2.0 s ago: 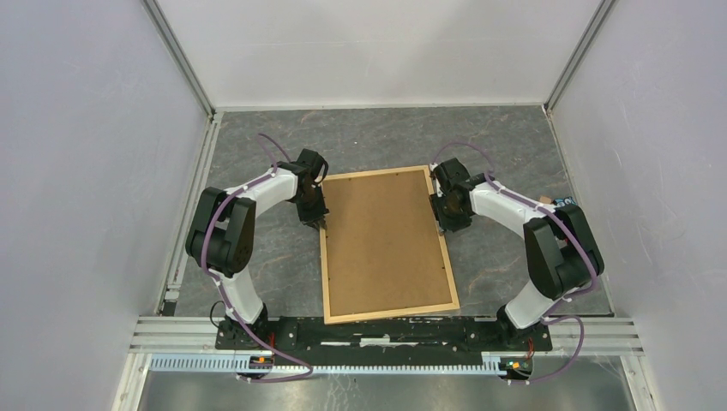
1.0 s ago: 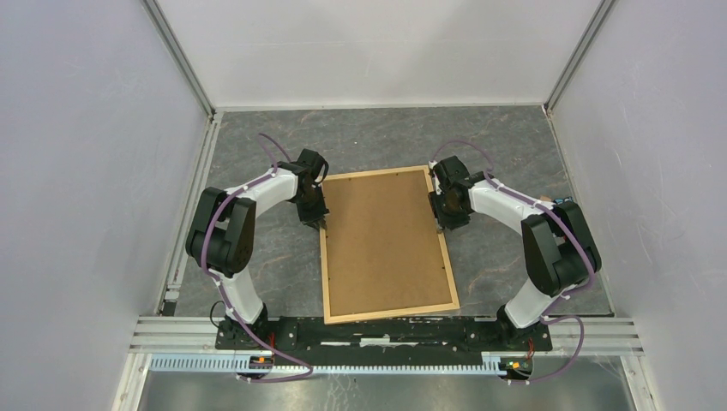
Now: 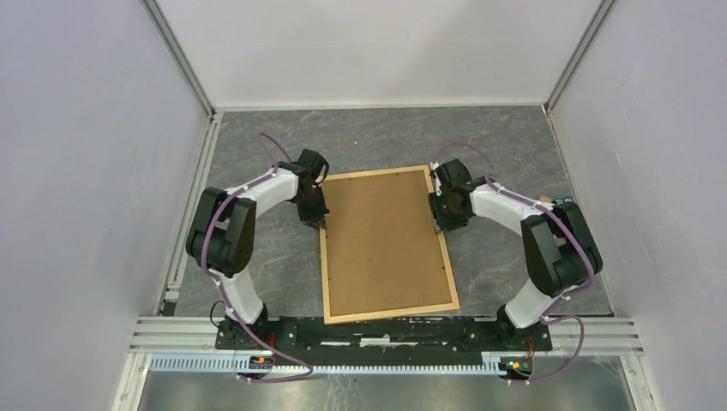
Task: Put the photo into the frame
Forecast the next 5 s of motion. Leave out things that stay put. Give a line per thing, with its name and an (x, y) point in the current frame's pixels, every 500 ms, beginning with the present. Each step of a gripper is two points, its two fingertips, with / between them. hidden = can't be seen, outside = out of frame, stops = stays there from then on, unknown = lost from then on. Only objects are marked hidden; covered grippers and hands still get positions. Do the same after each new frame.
robot's right gripper: (436, 231)/(448, 230) (432, 230)/(449, 228) (431, 193)/(442, 191) (431, 191)/(440, 190) (431, 192)/(440, 191) (430, 193)/(439, 192) (431, 193)/(440, 192) (429, 193)/(438, 192) (421, 192)/(434, 191) (432, 189)/(442, 188) (430, 192)/(440, 191)

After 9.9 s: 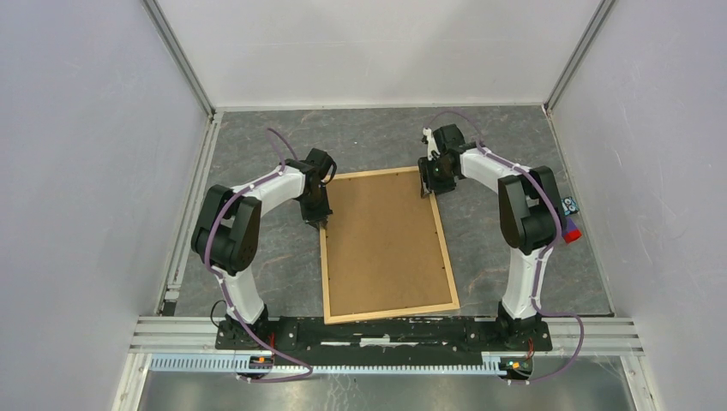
robot's left gripper: (324, 229)/(324, 229) (322, 227)/(329, 226) (328, 225)/(333, 225) (335, 225)/(339, 224) stops
robot's right gripper: (421, 195)/(433, 194) (435, 217)/(452, 214) (435, 200)/(466, 194) (443, 182)/(464, 178) (447, 194)/(455, 192) stops

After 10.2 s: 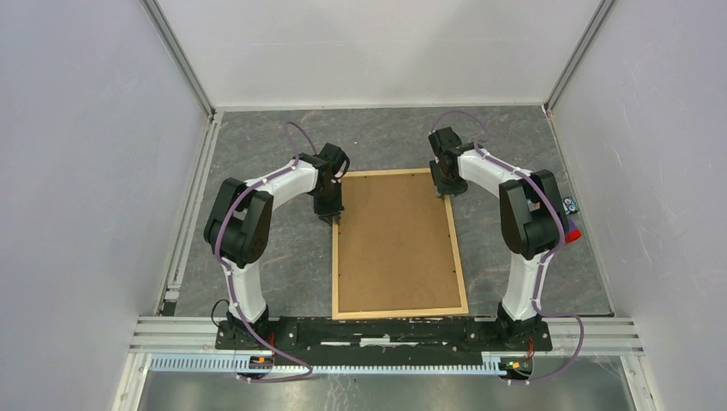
wooden picture frame with brown backing: (395, 243) (395, 243) (395, 243) (395, 243) (395, 243) (395, 243) (395, 243) (395, 243) (394, 244) (395, 238) (396, 214)
robot's left gripper: (334, 224)/(338, 224) (334, 224)/(338, 224) (334, 224)/(338, 224) (333, 224)/(338, 223) (333, 224)/(338, 223) (334, 224)/(338, 224) (334, 224)/(338, 224) (334, 224)/(338, 224) (321, 214)/(343, 215) (319, 221)/(348, 223) (339, 261)/(368, 258)
robot's right gripper: (445, 197)/(456, 194) (440, 195)/(456, 194) (445, 200)/(465, 198) (451, 219)/(467, 218) (447, 197)/(458, 197) (445, 197)/(456, 197) (444, 191)/(456, 191) (445, 195)/(458, 195) (446, 215)/(454, 215) (448, 205)/(449, 205) (416, 165)/(423, 161)

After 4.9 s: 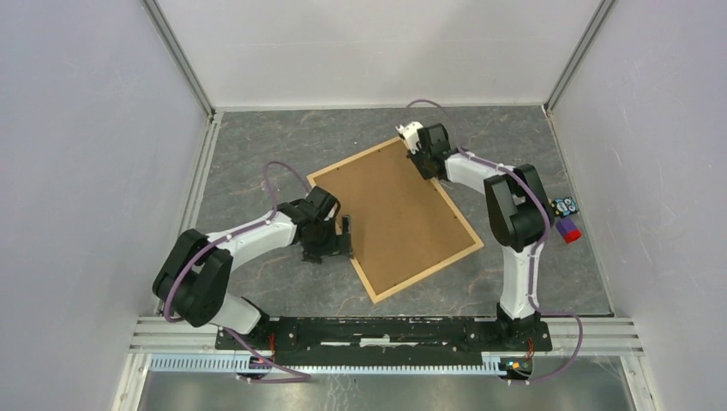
wooden picture frame with brown backing: (393, 216) (407, 210) (413, 209) (412, 209) (406, 217) (398, 232) (398, 232) (393, 229) (390, 227) (386, 221) (383, 215)
robot's left gripper: (324, 262)/(353, 257) (403, 272)/(428, 275) (387, 257)/(412, 265) (369, 252)/(396, 261) (368, 250)/(395, 259) (374, 247)/(401, 255) (398, 248)/(427, 261) (420, 266)/(437, 298) (428, 270)/(434, 301) (430, 268)/(433, 290) (424, 258)/(425, 263)
robot's right gripper: (424, 170)/(428, 168) (444, 160)/(466, 158) (484, 231)/(501, 234) (484, 229)/(495, 232) (484, 218)/(484, 218) (475, 223)/(486, 224) (477, 225)/(477, 225) (473, 225)/(473, 225) (471, 221)/(471, 221) (470, 218)/(470, 218) (467, 188)/(488, 196)

